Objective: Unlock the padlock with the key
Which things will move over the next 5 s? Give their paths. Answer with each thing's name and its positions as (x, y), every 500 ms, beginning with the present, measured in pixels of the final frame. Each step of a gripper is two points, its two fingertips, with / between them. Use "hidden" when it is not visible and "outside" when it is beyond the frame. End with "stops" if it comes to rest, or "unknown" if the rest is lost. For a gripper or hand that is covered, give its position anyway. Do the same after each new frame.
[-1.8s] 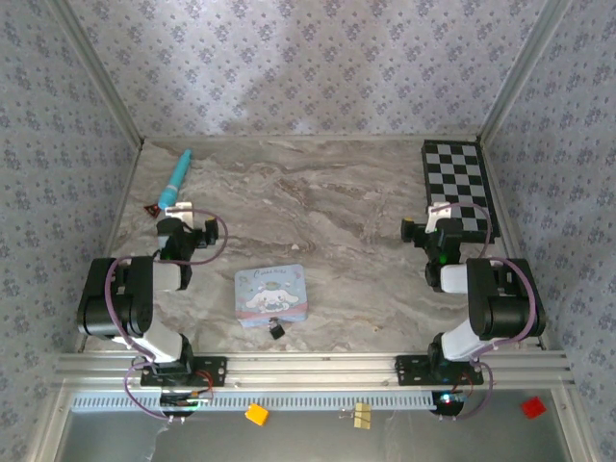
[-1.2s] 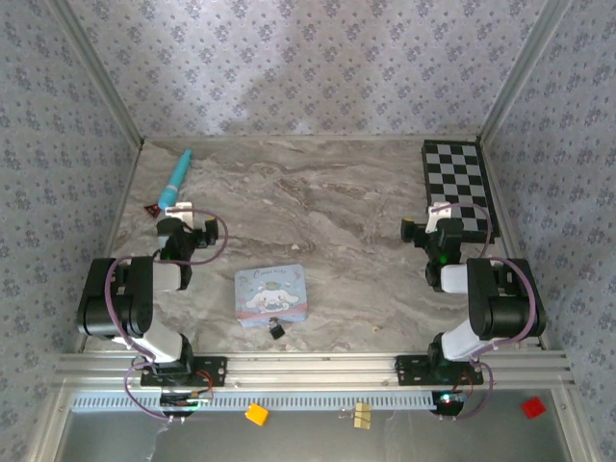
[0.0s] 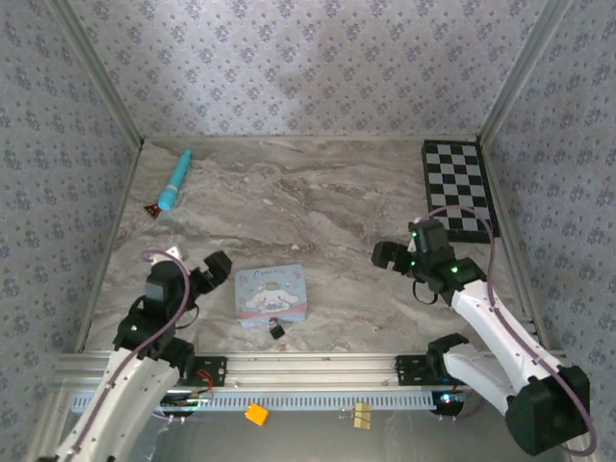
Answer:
small silver key: (376, 327) (376, 327) hidden hidden (371, 326) (370, 325) (369, 324) (368, 321) (365, 315) (364, 319) hidden
robot's left gripper: (200, 272)/(225, 256) (236, 271)/(266, 269) (244, 258)/(274, 257) (244, 257)/(275, 256) (245, 259)/(275, 258) (246, 259)/(276, 258) (246, 260)/(276, 259) (246, 260)/(276, 258) (247, 261)/(278, 260) (257, 257)/(288, 257) (254, 254)/(284, 254)
robot's right gripper: (379, 253)/(410, 262) (372, 299)/(402, 306) (375, 326)/(395, 332) (377, 327)/(387, 331) (379, 328)/(387, 332) (380, 329)/(386, 331) (378, 327)/(386, 330) (380, 328)/(385, 330) (370, 319)/(371, 319) (358, 309)/(365, 311) (353, 319)/(367, 320)

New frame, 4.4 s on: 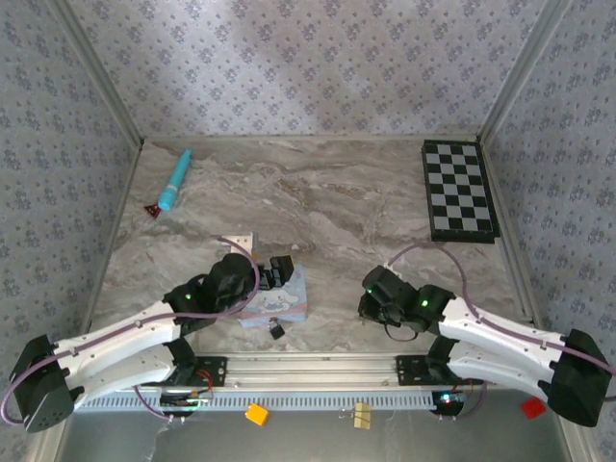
small silver key: (364, 319) hidden hidden hidden (333, 266) (317, 254) (315, 256) (313, 256) (313, 249) (313, 242) (311, 242)
robot's left gripper: (257, 257)/(288, 257) (255, 254)/(285, 254) (252, 255)/(282, 254) (254, 257)/(284, 256) (281, 244)/(308, 248) (299, 245)/(315, 249) (305, 248)/(317, 251) (312, 251)/(313, 251) (305, 241)/(306, 241) (307, 235)/(308, 234) (310, 232)/(310, 232)
robot's right gripper: (363, 307)/(366, 308) (355, 319)/(368, 321) (363, 321)/(369, 322) (363, 301)/(363, 301) (336, 265)/(336, 265) (322, 258)/(322, 257) (317, 259)/(317, 259) (315, 262)/(315, 262) (327, 254)/(336, 252) (318, 237)/(323, 237) (314, 239)/(315, 239)

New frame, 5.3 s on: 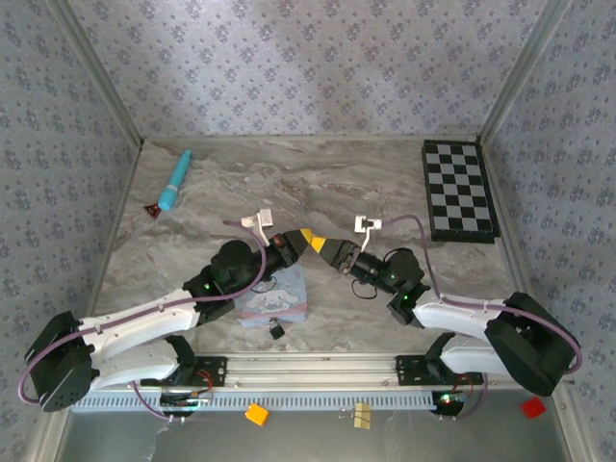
robot's left gripper: (310, 232)/(310, 232) (311, 231)/(311, 231) (303, 235)/(311, 232) (297, 233)/(305, 231) (306, 237)/(307, 236) (308, 236)/(308, 236) (311, 238)/(312, 238) (302, 230)/(302, 230) (305, 233)/(305, 233) stops

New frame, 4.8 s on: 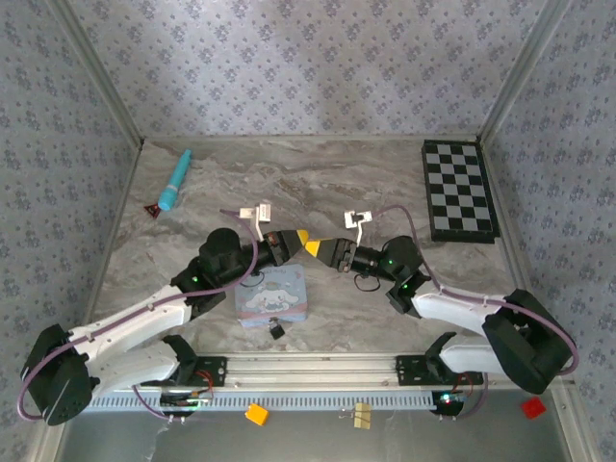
pale blue cartoon tin box: (271, 295) (271, 295) (271, 295) (271, 295) (271, 295) (272, 294) (272, 293) (272, 292) (274, 266) (275, 240) (273, 233)
small black padlock: (276, 330) (276, 330) (276, 330) (276, 330) (276, 330) (276, 330) (277, 329) (277, 328) (281, 301) (284, 273) hidden
small silver key: (305, 243) (307, 243) (308, 243) (308, 244) (317, 244) (327, 246) (335, 248) (344, 250) stops
robot's left gripper: (306, 234)/(307, 234) (307, 234)/(308, 234) (309, 236)/(309, 236) (308, 235)/(308, 235) (284, 233)/(295, 230) (226, 264)/(258, 257) (221, 313)/(260, 315) (236, 316)/(272, 321) (245, 293)/(279, 299) (242, 260)/(276, 265) (243, 249)/(275, 251)
robot's right gripper: (307, 245)/(307, 244) (309, 243)/(309, 243) (310, 243)/(310, 243) (311, 242)/(311, 242) (321, 242)/(321, 242) (338, 254)/(338, 254) (345, 253)/(346, 253) (348, 251)/(348, 251) stops

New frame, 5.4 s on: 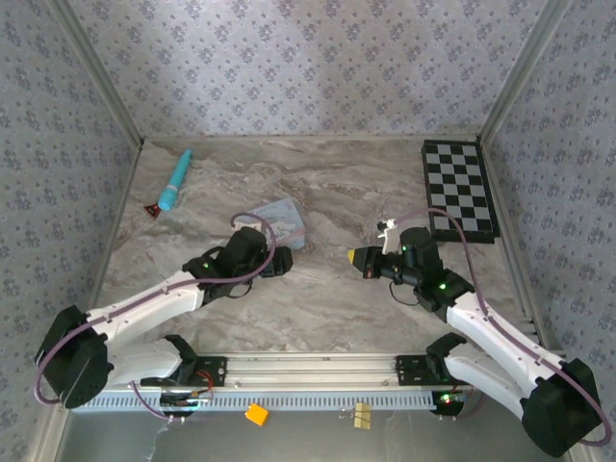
pale blue cartoon tin box: (270, 228) (269, 228) (269, 228) (268, 228) (268, 227) (269, 226) (269, 226) (270, 227) (278, 229) (287, 232) (292, 233)
small silver key: (346, 251) (346, 252) (346, 253) (347, 253) (348, 254) (348, 256) (348, 257) (344, 260) (334, 268) (324, 276) (318, 280)
robot's left gripper: (259, 259)/(287, 255) (268, 264)/(291, 261) (273, 260)/(296, 256) (276, 257)/(299, 253) (271, 259)/(290, 253) (275, 256)/(288, 251) (277, 254)/(285, 251) (279, 253)/(283, 252) (287, 256)/(289, 256) (301, 260)/(303, 259) (304, 261)/(306, 259)
robot's right gripper: (351, 254)/(351, 254) (351, 255)/(351, 255) (351, 255)/(351, 255) (353, 256)/(353, 256) (353, 256)/(353, 256) (353, 259)/(354, 259) (353, 259)/(353, 259) (349, 262)/(350, 261) (336, 273)/(336, 273) (322, 276)/(323, 276) (321, 282)/(321, 283)

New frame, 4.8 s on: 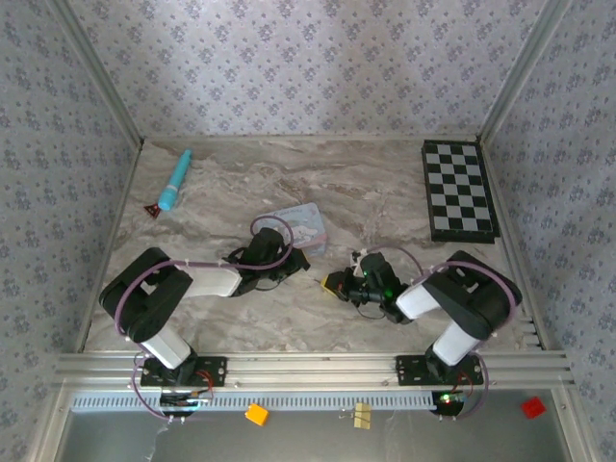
small silver key: (319, 281) (317, 278) (316, 274) (315, 269) stops
robot's right gripper: (323, 283)/(323, 283) (318, 278)/(318, 278) (320, 273)/(320, 274) (320, 270)/(320, 270) stops

